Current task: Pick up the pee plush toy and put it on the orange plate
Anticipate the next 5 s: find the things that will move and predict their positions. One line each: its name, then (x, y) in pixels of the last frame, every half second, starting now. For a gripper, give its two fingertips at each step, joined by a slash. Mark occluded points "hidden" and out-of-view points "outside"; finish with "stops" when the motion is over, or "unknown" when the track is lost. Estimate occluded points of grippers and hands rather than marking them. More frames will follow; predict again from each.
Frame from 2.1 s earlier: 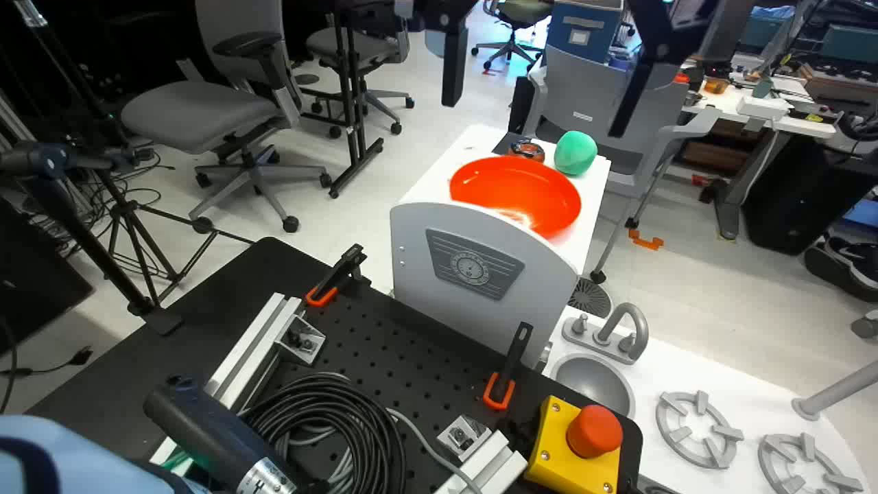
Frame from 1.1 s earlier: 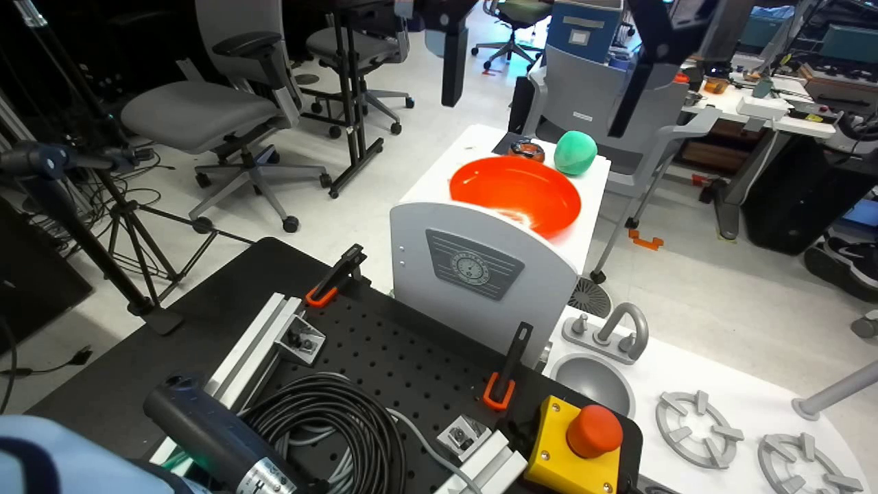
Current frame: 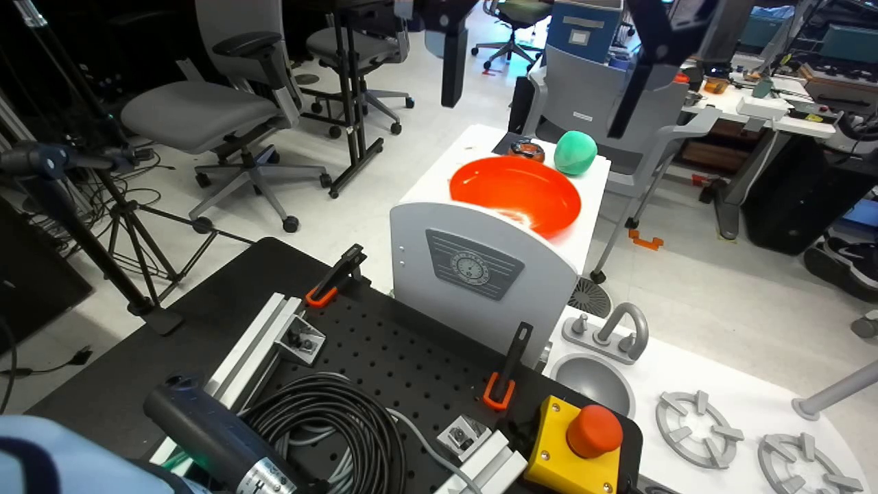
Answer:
gripper: (613, 129)/(463, 104) (613, 136)/(464, 109) (657, 103)/(496, 74) (699, 69)/(538, 37) (688, 45)/(544, 4) outside outside (682, 5)/outside (766, 36)/outside outside outside

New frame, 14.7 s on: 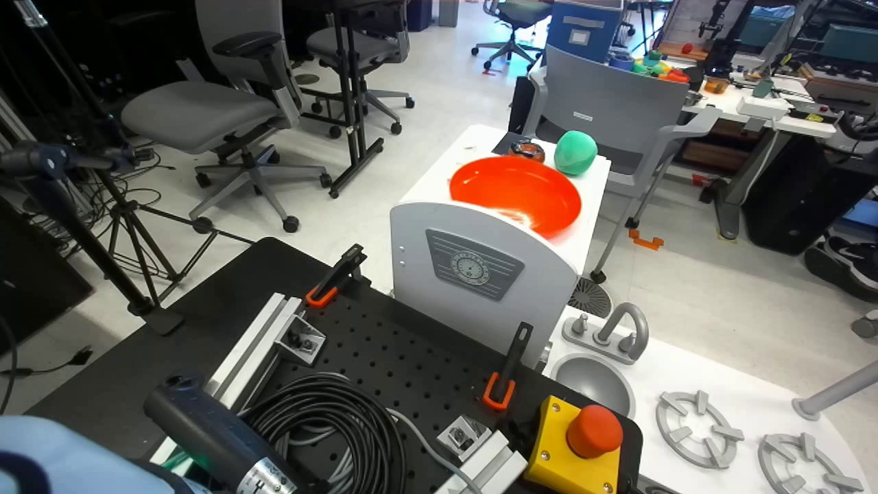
gripper: outside outside outside outside outside outside outside outside (675, 10)/outside (673, 28)/(598, 20) (679, 26)/(603, 22)

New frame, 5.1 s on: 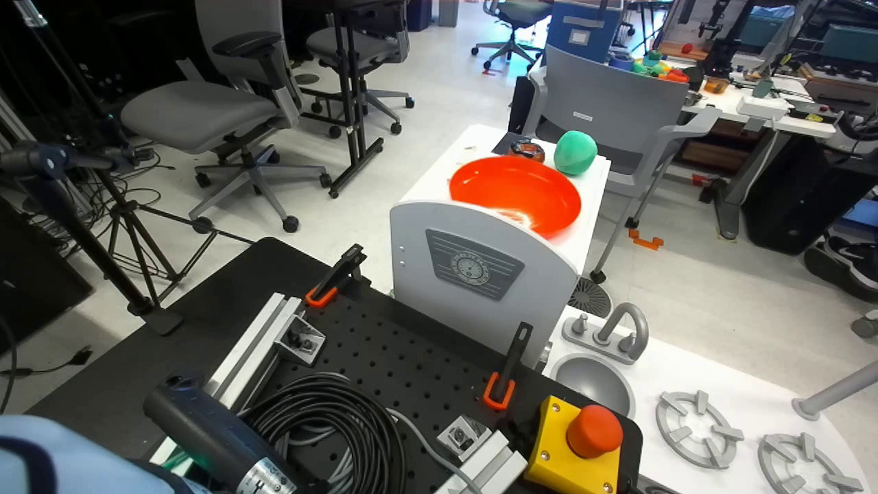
gripper: (680, 25)/(604, 22) (686, 21)/(611, 22) (684, 31)/(610, 35) (676, 42)/(601, 48) (671, 47)/(597, 52) (671, 45)/(597, 51) (671, 44)/(598, 51) (667, 54)/(597, 61) (670, 60)/(601, 65) (669, 56)/(598, 54) (651, 48)/(584, 32)

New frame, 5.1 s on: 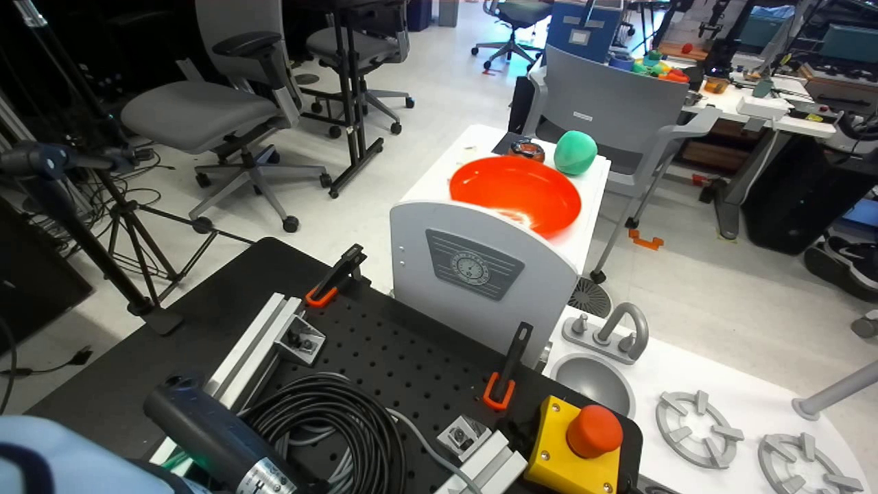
gripper: (652, 46)/(585, 30) (657, 53)/(591, 40) (654, 70)/(586, 61) (652, 77)/(584, 70) (651, 79)/(583, 71) (650, 80)/(582, 72) (642, 92)/(576, 83) (630, 101)/(566, 93) (631, 104)/(568, 98) (617, 122)/(557, 120) (614, 127)/(554, 126)

